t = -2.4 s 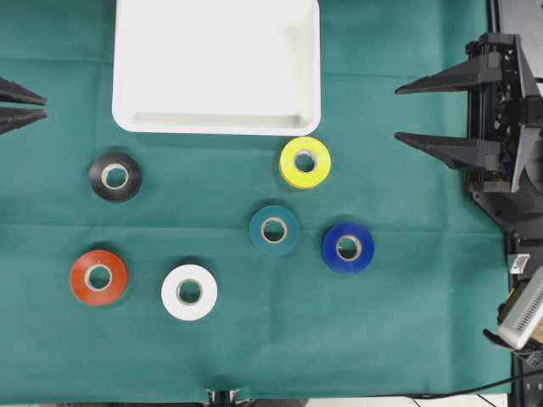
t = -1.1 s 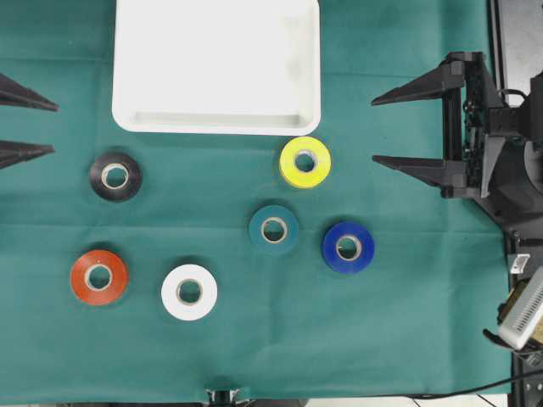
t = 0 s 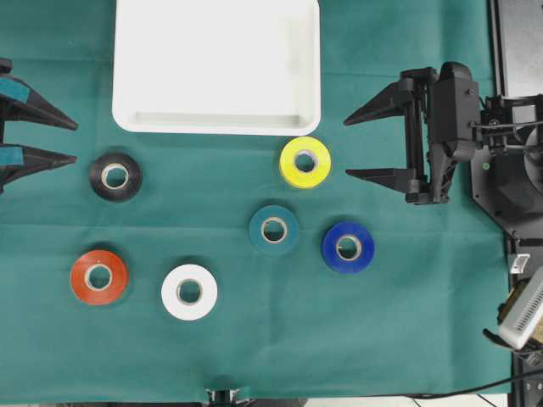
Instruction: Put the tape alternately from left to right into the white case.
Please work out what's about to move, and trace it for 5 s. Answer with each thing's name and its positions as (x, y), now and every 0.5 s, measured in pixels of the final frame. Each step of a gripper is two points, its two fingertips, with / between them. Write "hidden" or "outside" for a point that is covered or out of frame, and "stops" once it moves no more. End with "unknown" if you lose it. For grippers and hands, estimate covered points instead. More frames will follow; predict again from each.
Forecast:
robot's right gripper: (350, 172)/(351, 126) (353, 182)/(352, 135) (368, 219)/(361, 173) (374, 224)/(366, 178) (373, 224)/(365, 179) (362, 240)/(355, 197) (344, 251)/(338, 210) (346, 251)/(341, 211) (344, 252)/(340, 212) (338, 236)/(338, 230) (336, 236)/(335, 231)

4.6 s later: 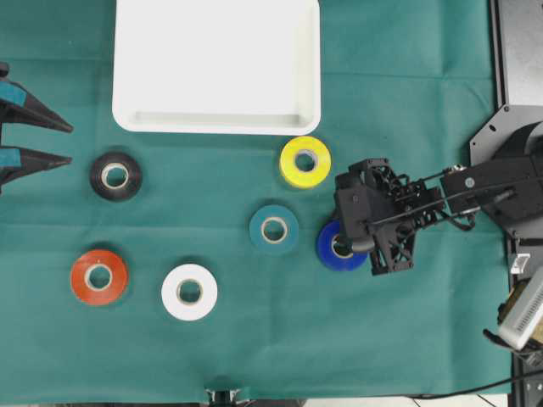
blue tape roll: (342, 246) (338, 248) (326, 251) (311, 239) (280, 187) (251, 136) (235, 100) (225, 84) (220, 82) (216, 81) (216, 81)
robot's right gripper: (338, 236)/(337, 230) (335, 237)/(334, 231) (322, 240)/(321, 234) (308, 230)/(307, 223) (278, 175)/(278, 169) (250, 124)/(251, 118) (234, 77)/(236, 71) (228, 72)/(229, 66) (225, 82)/(234, 56) (222, 89)/(236, 48) (223, 109)/(233, 65)

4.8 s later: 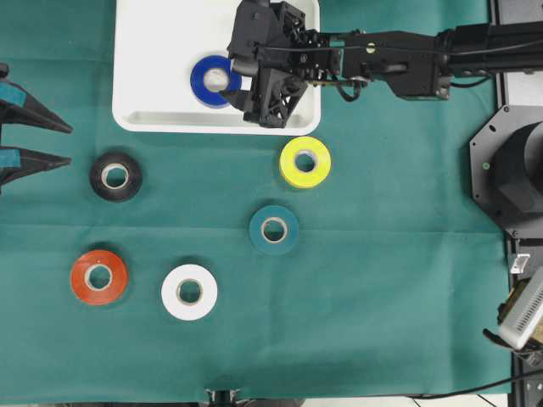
robot's left gripper: (70, 128)/(69, 164) (70, 128)/(69, 164) (70, 128)/(69, 164) (70, 128)/(69, 164) (79, 140)/(76, 176) (127, 186)/(121, 221) (168, 225)/(161, 259) (178, 221)/(177, 275) (174, 228)/(182, 282) (182, 235)/(194, 286) (177, 244)/(188, 295)
robot's right gripper: (221, 94)/(233, 52) (236, 140)/(242, 93) (270, 184)/(270, 136) (279, 185)/(278, 138) (279, 185)/(278, 138) (279, 185)/(278, 137) (280, 187)/(279, 140) stops

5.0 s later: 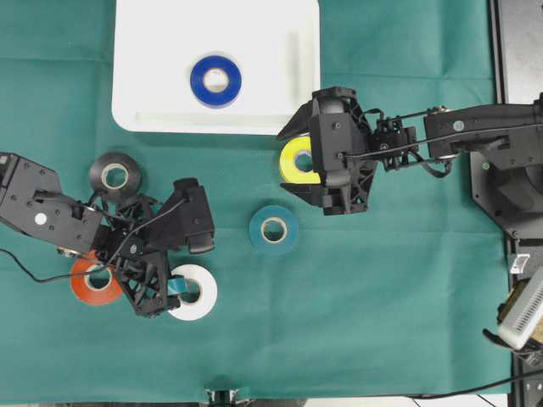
white tape roll: (189, 292) (189, 292) (189, 292) (189, 292) (187, 280) (171, 280) (169, 240) (167, 200) (165, 126) (162, 88) (161, 88)
robot's left gripper: (177, 244)/(188, 296) (182, 246)/(193, 295) (179, 248)/(191, 294) (175, 249)/(184, 287) (171, 257)/(175, 272) (163, 257)/(167, 272) (160, 243)/(165, 258) (158, 179)/(164, 194) (159, 104)/(165, 118) (153, 61)/(161, 74) (156, 65)/(163, 79)

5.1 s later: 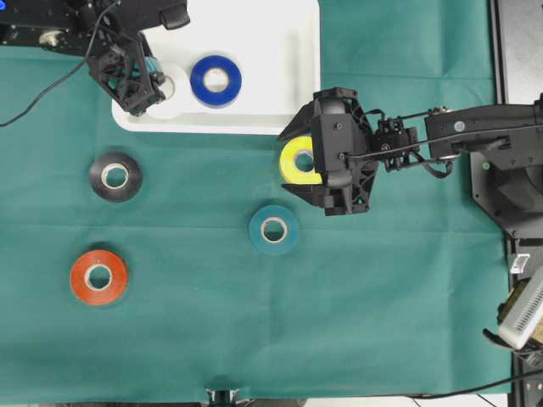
white tape roll: (161, 89) (164, 76) stops
robot's left gripper: (155, 68)/(162, 82) (141, 58)/(160, 99) (149, 65)/(162, 111) (140, 98)/(146, 147) (130, 106)/(132, 158) (130, 106)/(133, 158) (131, 111)/(132, 163) (131, 113)/(132, 165) (131, 117)/(131, 169) stops
robot's right gripper: (285, 188)/(284, 142) (283, 189)/(282, 142) (283, 189)/(282, 142) (283, 189)/(283, 142) (284, 189)/(284, 143) (285, 194)/(284, 147) (289, 223)/(285, 176) (289, 236)/(285, 191) (273, 233)/(271, 189) (271, 227)/(270, 184) (269, 208)/(269, 202)

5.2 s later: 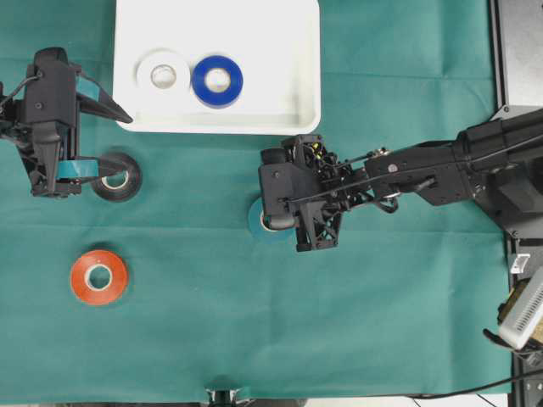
teal tape roll: (272, 219) (269, 213) (273, 166) (275, 123) (276, 82) (277, 41) (275, 42) stops
robot's right gripper: (269, 208)/(269, 203) (266, 201)/(266, 196) (269, 161)/(270, 155) (280, 92)/(282, 87) (281, 41)/(283, 36) (280, 27)/(282, 23) (271, 42)/(290, 8) (267, 52)/(287, 13) (277, 97)/(291, 54) (292, 150)/(297, 103) (303, 168)/(305, 120)

